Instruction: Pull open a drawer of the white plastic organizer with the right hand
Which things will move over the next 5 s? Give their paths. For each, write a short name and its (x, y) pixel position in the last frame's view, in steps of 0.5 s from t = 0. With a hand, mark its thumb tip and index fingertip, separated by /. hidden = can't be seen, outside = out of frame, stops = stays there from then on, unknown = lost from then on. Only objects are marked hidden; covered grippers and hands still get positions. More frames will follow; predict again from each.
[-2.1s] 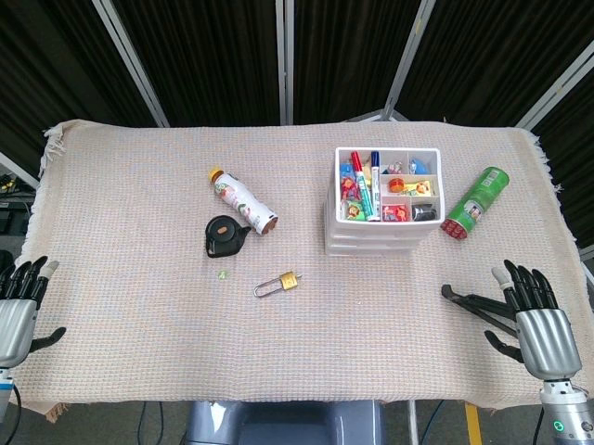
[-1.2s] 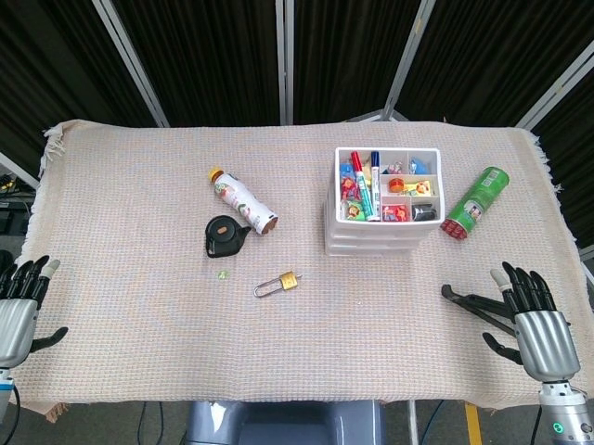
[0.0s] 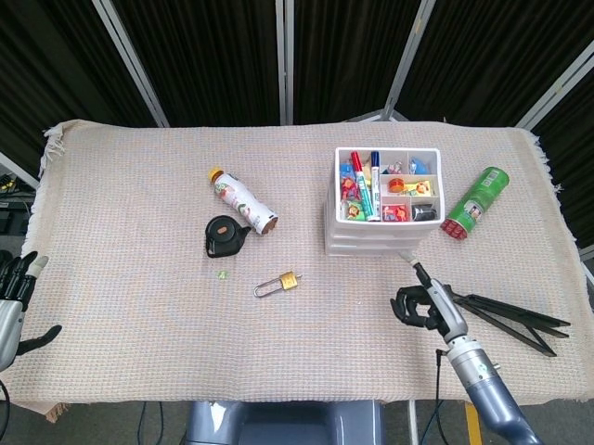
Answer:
clear plastic drawer: (381, 210) (381, 210) (381, 210) (381, 210) (381, 210) (380, 210) (378, 213) (374, 222) (371, 233) stops
right robot hand: (393, 301)/(402, 253) (375, 296)/(384, 251) (366, 290)/(377, 246) (361, 284)/(373, 241) (358, 278)/(369, 237) (354, 275)/(367, 236) (351, 274)/(363, 239) (347, 283)/(355, 248) (343, 298)/(348, 260) (347, 311)/(353, 266) (353, 325)/(365, 270)

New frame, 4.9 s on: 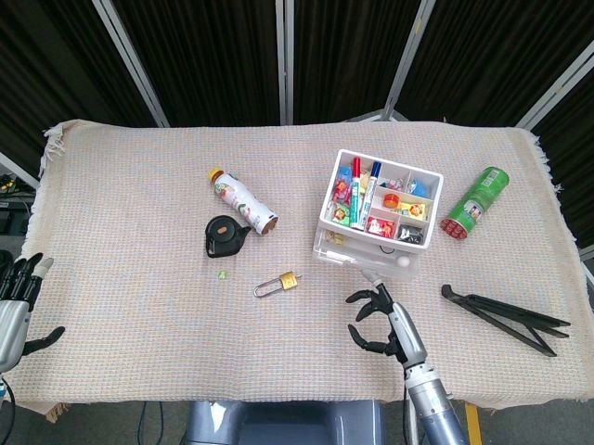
clear plastic drawer: (372, 235) (372, 235) (372, 235) (371, 240) (368, 252) (367, 258) stops
white pom-pom keychain: (382, 235) (382, 235) (382, 235) (381, 239) (379, 250) (378, 257) (378, 257) (378, 257) (378, 257) hidden hidden
right robot hand: (350, 325)/(362, 271) (366, 318)/(376, 264) (382, 302)/(387, 251) (377, 297)/(386, 264) (375, 296)/(381, 276) (372, 304)/(374, 283) (368, 305)/(369, 267) (359, 292)/(362, 255) (328, 267)/(337, 259) (326, 253)/(340, 257) (341, 250)/(358, 255)

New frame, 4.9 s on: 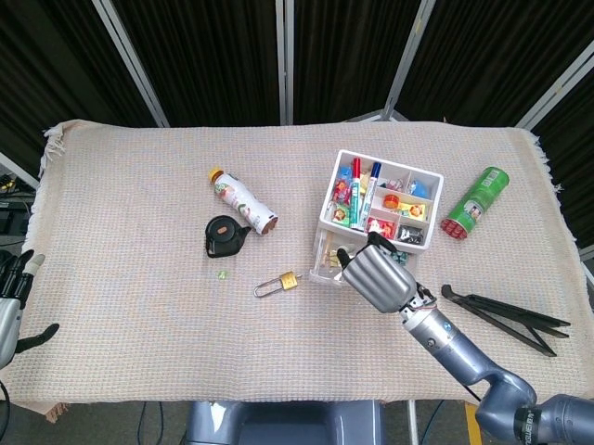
white pom-pom keychain: hidden hidden hidden hidden hidden hidden hidden hidden hidden (492, 265) (458, 284)
left robot hand: (58, 325)/(44, 256) (58, 325)/(45, 256) (59, 326)/(46, 257) (61, 327)/(48, 257) (63, 328)/(50, 258) (63, 328)/(51, 258) (63, 328)/(51, 258) (63, 328)/(50, 258) (65, 329)/(54, 259) stops
right robot hand: (340, 250)/(356, 255) (344, 248)/(363, 254) (341, 251)/(359, 254) (351, 249)/(367, 253) (357, 249)/(371, 253) (355, 252)/(368, 255) (349, 259)/(362, 259) (375, 250)/(391, 250) (444, 231)/(460, 236) (486, 233)/(502, 241) (484, 232)/(502, 244)

